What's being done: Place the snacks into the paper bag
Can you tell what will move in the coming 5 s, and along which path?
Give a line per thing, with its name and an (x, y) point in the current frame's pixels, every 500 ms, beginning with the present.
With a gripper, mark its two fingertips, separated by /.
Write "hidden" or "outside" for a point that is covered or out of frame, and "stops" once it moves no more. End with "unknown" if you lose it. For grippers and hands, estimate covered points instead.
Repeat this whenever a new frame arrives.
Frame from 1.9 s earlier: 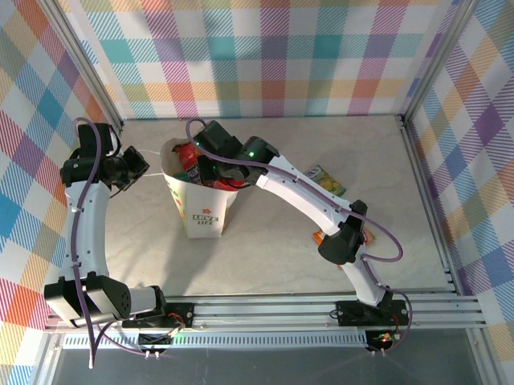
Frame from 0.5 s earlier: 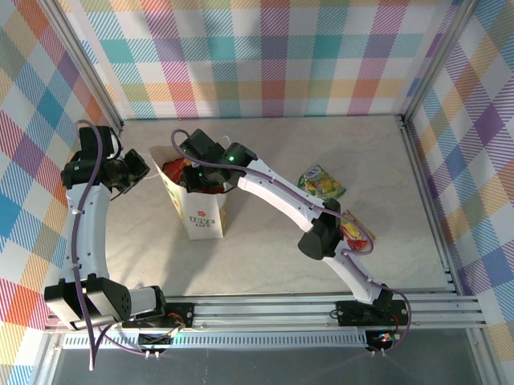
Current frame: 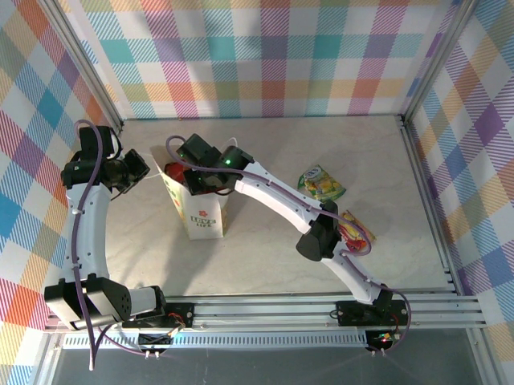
white paper bag: (194, 189) (194, 189) (194, 189) (194, 189) (194, 189) (194, 189) (203, 189) (227, 188) (243, 188) stops
red snack packet: (190, 180) (191, 179) (191, 177) (192, 176) (192, 176) (194, 176) (202, 175) (228, 173) (243, 173) stops
robot's left gripper: (143, 171)/(144, 170) (143, 171)/(145, 170) (147, 171)/(148, 170) (151, 172)/(153, 171) (152, 170)/(154, 169) (155, 170)/(156, 169) (168, 166)/(170, 165) (185, 162)/(186, 161) (198, 159)/(200, 159) (197, 160)/(199, 159) (193, 161)/(197, 160)
robot's right gripper: (196, 180)/(198, 179) (195, 161)/(202, 159) (209, 147)/(222, 144) (210, 149)/(225, 146) (225, 150)/(242, 146) (230, 148)/(231, 147) (258, 151)/(258, 151) (286, 149)/(286, 149) (304, 148)/(304, 148) (304, 155)/(326, 156) (343, 188)/(372, 199)

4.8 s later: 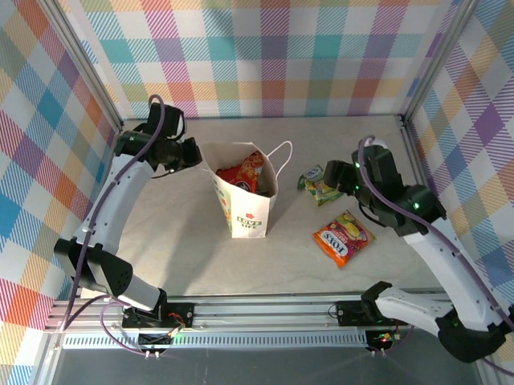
orange Fox's candy packet: (344, 238) (344, 238) (344, 238) (344, 238) (343, 237) (344, 235) (346, 232) (342, 214) (338, 192) (332, 158) (293, 134)
robot's right gripper: (333, 168)/(360, 174) (348, 216)/(372, 234) (341, 233)/(360, 255) (339, 233)/(357, 254) (338, 232)/(354, 251) (345, 237)/(350, 242) (352, 238)/(356, 241) (351, 223)/(355, 225) (342, 194)/(346, 196) (339, 160)/(343, 161) (297, 134)/(301, 133)

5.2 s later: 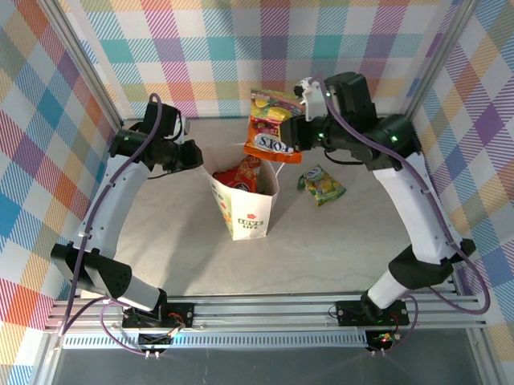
orange Fox's candy packet: (275, 126) (265, 125) (257, 125) (257, 125) (255, 128) (252, 133) (243, 148) (238, 159) (238, 164) stops
robot's left gripper: (195, 162)/(199, 161) (193, 167)/(207, 163) (187, 169)/(210, 163) (180, 168)/(210, 161) (191, 177)/(221, 169) (199, 188)/(222, 181) (207, 188)/(215, 185) (206, 191)/(213, 188) (206, 190)/(219, 185) (206, 181)/(223, 175) (206, 185)/(218, 181)
robot's right gripper: (281, 130)/(285, 129) (264, 127)/(268, 125) (262, 129)/(266, 127) (262, 129)/(266, 127) (261, 130)/(265, 128) (259, 135)/(262, 133) (246, 148)/(250, 145) (244, 159)/(247, 156) stops

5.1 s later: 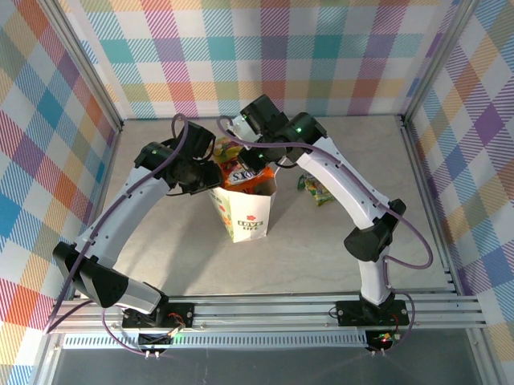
orange Fox's candy packet: (242, 163) (243, 164) (247, 160) (244, 157) (240, 155) (238, 153) (236, 166) (237, 178) (237, 188) (236, 193) (236, 194)
robot's left gripper: (206, 185)/(217, 182) (199, 183)/(210, 180) (205, 170)/(218, 167) (203, 165)/(214, 162) (197, 172)/(197, 172) (192, 176)/(192, 176) (191, 179)/(191, 179) (191, 178)/(191, 178) (191, 176)/(191, 176) stops
robot's right gripper: (244, 162)/(247, 159) (247, 163)/(250, 160) (252, 160)/(256, 156) (252, 158)/(256, 155) (243, 154)/(246, 151) (242, 152)/(246, 149) (238, 163)/(242, 160) (240, 184)/(243, 181) (242, 195)/(245, 192) (240, 202)/(243, 199) (240, 204)/(244, 200)

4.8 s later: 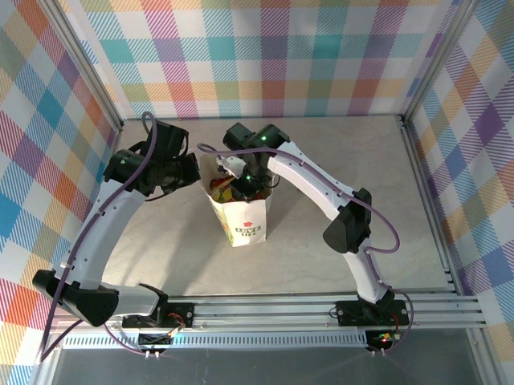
robot's left gripper: (191, 174)/(191, 174) (191, 174)/(191, 174) (191, 174)/(192, 174) (192, 173)/(193, 173) (190, 171)/(193, 170) (187, 171)/(192, 170) (187, 172)/(195, 170) (186, 169)/(195, 167) stops
robot's right gripper: (241, 203)/(244, 200) (236, 199)/(244, 193) (231, 188)/(240, 181) (255, 175)/(269, 164) (313, 173)/(332, 168) (328, 190)/(349, 192) (328, 186)/(347, 192) (341, 189)/(356, 201) (339, 190)/(351, 204) (336, 183)/(348, 197) (333, 179)/(344, 193)

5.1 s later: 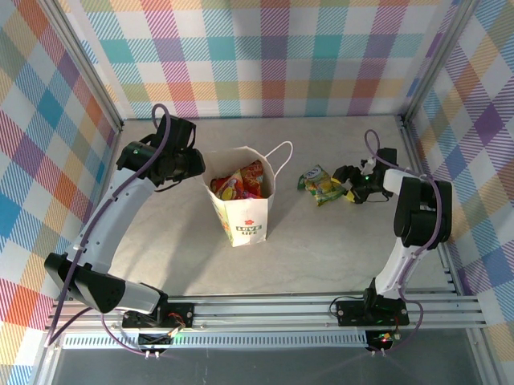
green candy packet: (321, 185) (317, 184) (309, 181) (307, 180) (315, 184) (320, 188) (323, 187) (321, 181) (325, 171) (317, 152) (311, 138)
robot's left gripper: (187, 167)/(197, 164) (186, 168)/(196, 165) (182, 170)/(193, 167) (181, 172)/(192, 169) stops
robot's right gripper: (332, 179)/(343, 193) (327, 180)/(337, 192) (322, 184)/(330, 192) (324, 184)/(325, 185) (333, 187)/(333, 187) (337, 184)/(337, 184) (337, 181)/(338, 181) (335, 178)/(335, 178) (341, 168)/(341, 168) (333, 153)/(333, 153) (322, 126)/(322, 126)

